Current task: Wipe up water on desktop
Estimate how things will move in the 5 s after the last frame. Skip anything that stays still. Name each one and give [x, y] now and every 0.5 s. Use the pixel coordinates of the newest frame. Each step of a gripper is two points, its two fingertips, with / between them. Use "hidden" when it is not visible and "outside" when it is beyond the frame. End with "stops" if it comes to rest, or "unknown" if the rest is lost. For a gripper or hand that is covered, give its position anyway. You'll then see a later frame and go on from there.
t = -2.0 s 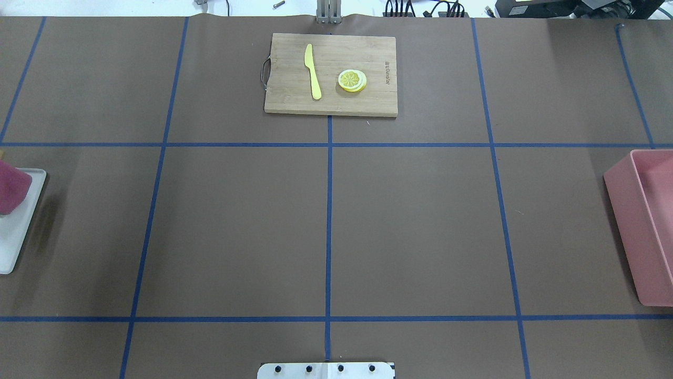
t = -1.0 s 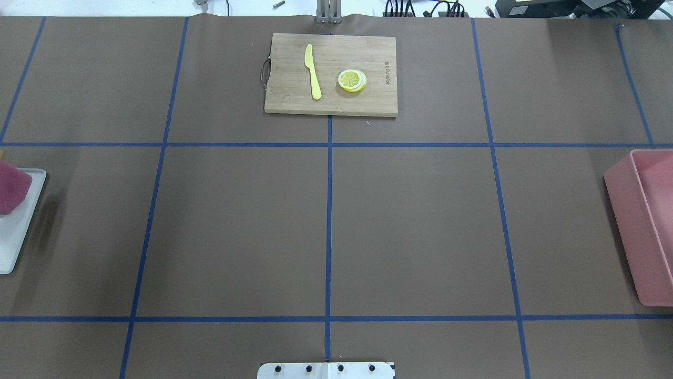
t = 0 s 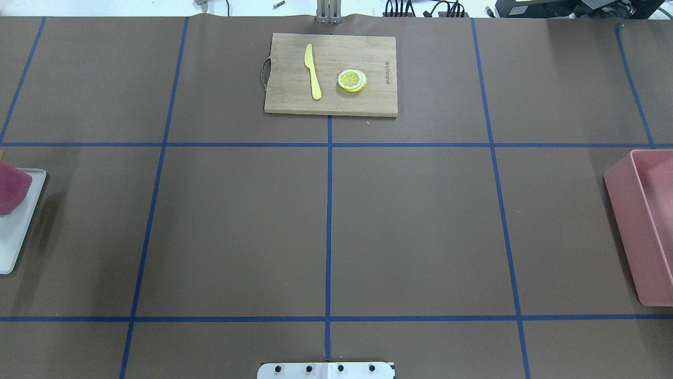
pink cloth: [10, 187] [10, 187] [10, 187] [10, 187] [10, 187] [10, 187] [10, 187] [10, 187] [10, 187] [10, 185] [14, 160]

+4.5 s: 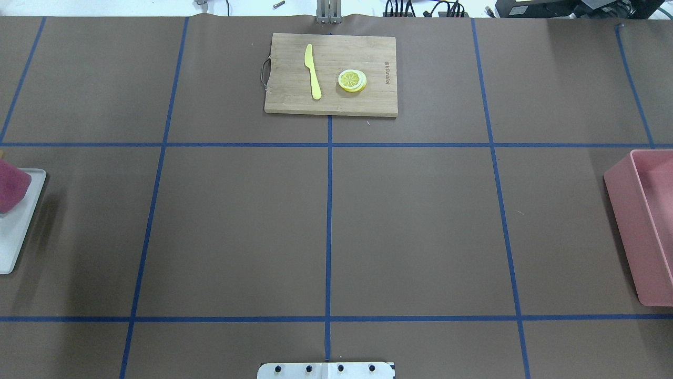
pink cloth: [10, 185] [14, 160] [19, 134] [84, 121] [162, 114] [233, 112] [288, 120] [316, 135] [328, 132] [325, 131] [325, 123]
robot's left gripper: outside outside outside [19, 88]/[20, 87] [130, 92]/[131, 91] [220, 88]/[221, 87] [275, 97]/[276, 96] [305, 113]/[306, 112] [315, 110]/[315, 109] [314, 108]/[314, 107] [316, 98]/[317, 97]
robot's right gripper: outside outside outside outside [605, 95]/[638, 88] [474, 98]/[507, 90] [356, 137]/[393, 117] [327, 150]/[362, 127] [319, 169]/[357, 144] [315, 174]/[355, 149] [314, 175]/[354, 149]

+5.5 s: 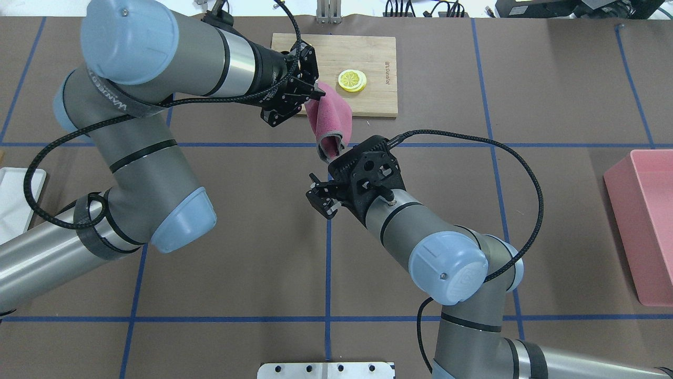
pink cloth: [330, 120] [331, 130] [343, 134] [341, 135] [338, 136] [342, 139] [342, 133] [349, 127] [373, 109] [420, 80] [512, 51]
robot's left gripper: [319, 95]/[320, 95] [321, 109]/[321, 108] [331, 116]/[331, 116] [328, 118]/[329, 117] [327, 118]/[327, 117] [324, 115]/[324, 115] [290, 114]/[309, 88] [221, 110]/[255, 78] [151, 89]/[190, 76] [56, 58]/[101, 68] outside
robot's right gripper: [314, 175]/[354, 150] [320, 162]/[360, 138] [323, 158]/[359, 137] [328, 156]/[355, 140] [343, 150]/[347, 147] [348, 152]/[353, 149] [349, 149]/[353, 146] [357, 147]/[361, 144] [379, 127]/[383, 125] [421, 98]/[425, 96] [512, 70]/[516, 69]

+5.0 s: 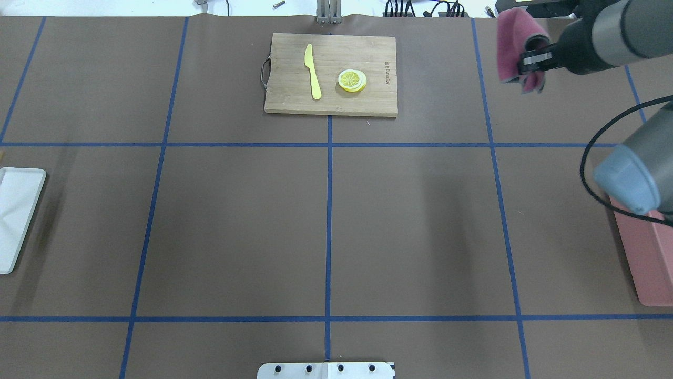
pink cloth: [522, 48] [634, 60] hidden hidden [660, 200] stops
robot's right gripper: [524, 69]/[529, 68] [661, 85]/[666, 84] outside outside outside outside outside outside outside outside outside

